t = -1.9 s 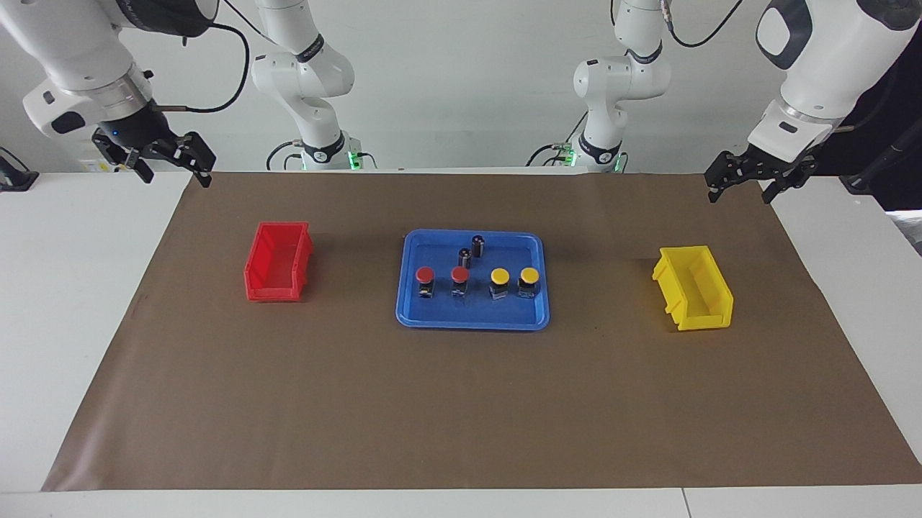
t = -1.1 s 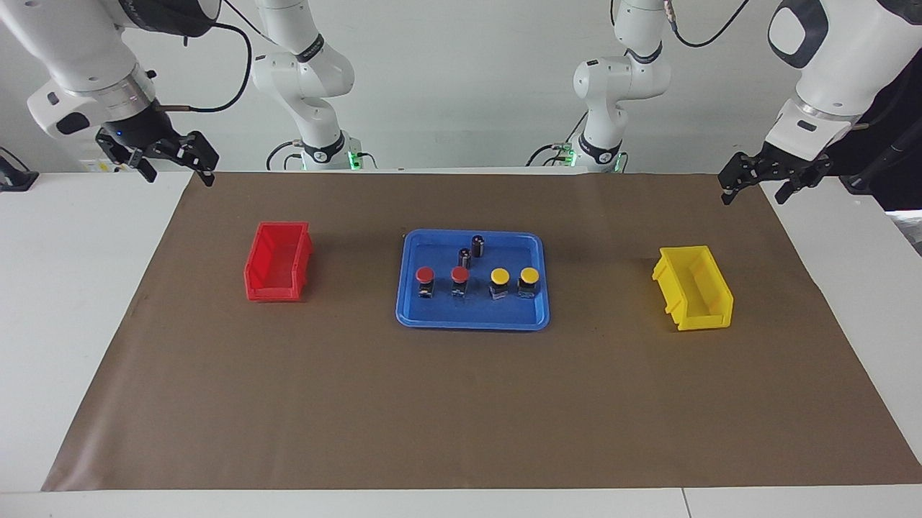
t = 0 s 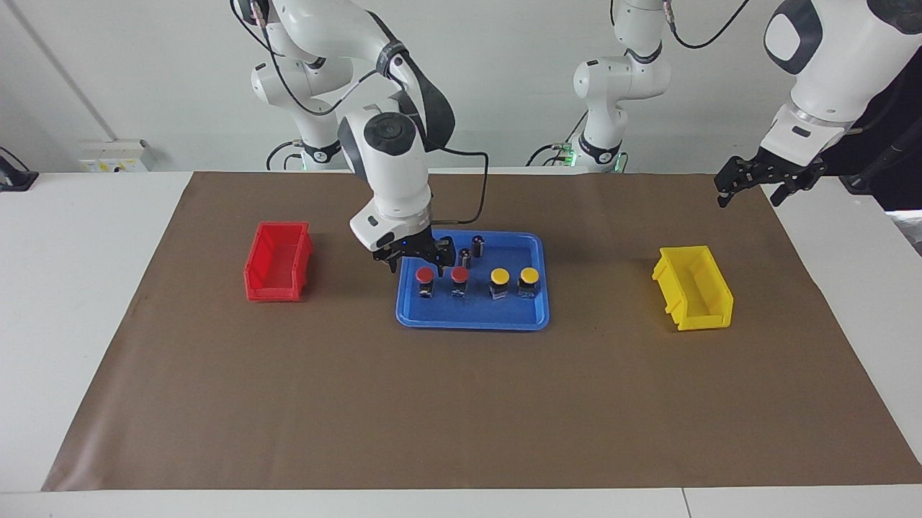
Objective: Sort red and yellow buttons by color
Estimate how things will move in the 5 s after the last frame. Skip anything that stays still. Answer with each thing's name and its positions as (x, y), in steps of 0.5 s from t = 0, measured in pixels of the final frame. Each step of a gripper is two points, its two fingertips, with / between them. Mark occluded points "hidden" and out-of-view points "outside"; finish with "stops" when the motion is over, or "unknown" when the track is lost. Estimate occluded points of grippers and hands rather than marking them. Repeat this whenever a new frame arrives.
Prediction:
red push button: (425, 282) (425, 282) (425, 282) (425, 282) (400, 271) (286, 227) (271, 230) (276, 240) (282, 245) stops
yellow push button: (529, 282) (529, 282) (529, 282) (529, 282) (529, 282) (529, 282) (529, 282) (529, 282) (529, 282) (538, 270) (627, 267)
robot's left gripper: (725, 203)/(775, 202) (653, 213)/(696, 210) (579, 233)/(613, 227) (535, 255)/(567, 247) (528, 269)/(559, 261) (520, 276)/(549, 269) (520, 277)/(547, 271) (514, 277)/(540, 271) (520, 280)/(536, 276) (526, 270)/(542, 265) (620, 258)/(636, 254)
robot's right gripper: (394, 269)/(438, 273) (400, 275)/(436, 278) (407, 277)/(437, 279) (413, 280)/(434, 282) (400, 273)/(418, 274) (269, 223)/(288, 221) (257, 224)/(275, 222) (267, 240)/(284, 238) (272, 243)/(289, 241) (272, 243)/(289, 241) (263, 243)/(286, 240)

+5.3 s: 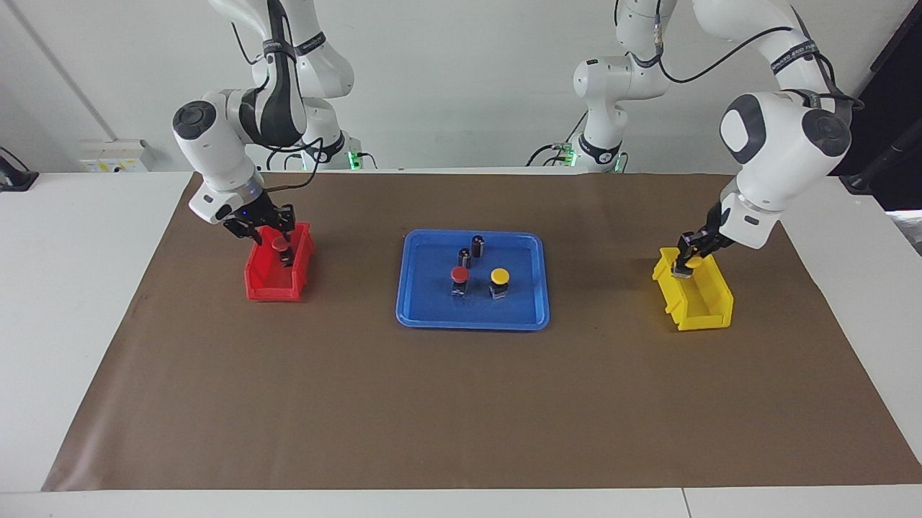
red push button: (460, 282) (460, 282) (460, 282) (460, 282) (459, 282) (453, 281) (313, 255) (266, 252) (272, 259) (278, 264) (282, 266)
yellow push button: (687, 266) (707, 268) (700, 274) (691, 276) stops
robot's left gripper: (683, 261)/(699, 257) (712, 260)/(726, 256) (694, 272)/(708, 268) (687, 272)/(700, 267) (685, 273)/(702, 267) (692, 265)/(716, 257) (709, 229)/(746, 221) (698, 202)/(743, 202) (691, 201)/(738, 202) (592, 231)/(635, 227) (508, 270)/(545, 262)
robot's right gripper: (261, 243)/(287, 240) (269, 240)/(299, 235) (415, 270)/(447, 269) (440, 287)/(470, 287) (448, 283)/(475, 282) (447, 285)/(463, 284) (307, 256)/(325, 254) (253, 253)/(270, 252) (265, 263)/(282, 262) (267, 266)/(286, 264) (256, 266)/(286, 263)

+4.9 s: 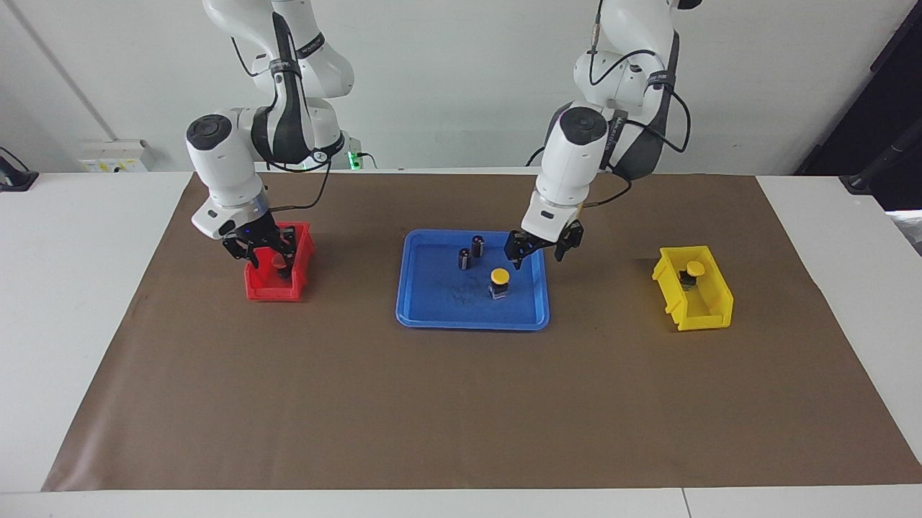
yellow push button: (498, 283) (498, 283) (498, 283) (500, 283) (553, 282) (634, 288) (717, 301) (716, 303) (707, 303) stops
robot's left gripper: (517, 267)/(555, 260) (492, 272)/(529, 263) (481, 278)/(515, 269) (491, 282)/(506, 277) (515, 270)/(531, 265) (661, 289)/(678, 285) (725, 294)/(743, 292) (710, 294)/(727, 293) (700, 298)/(717, 297) (698, 292)/(728, 291) (715, 256)/(759, 256)
robot's right gripper: (258, 267)/(287, 264) (241, 251)/(276, 248) (194, 190)/(246, 187) (162, 191)/(215, 190) (161, 200)/(215, 200) stops

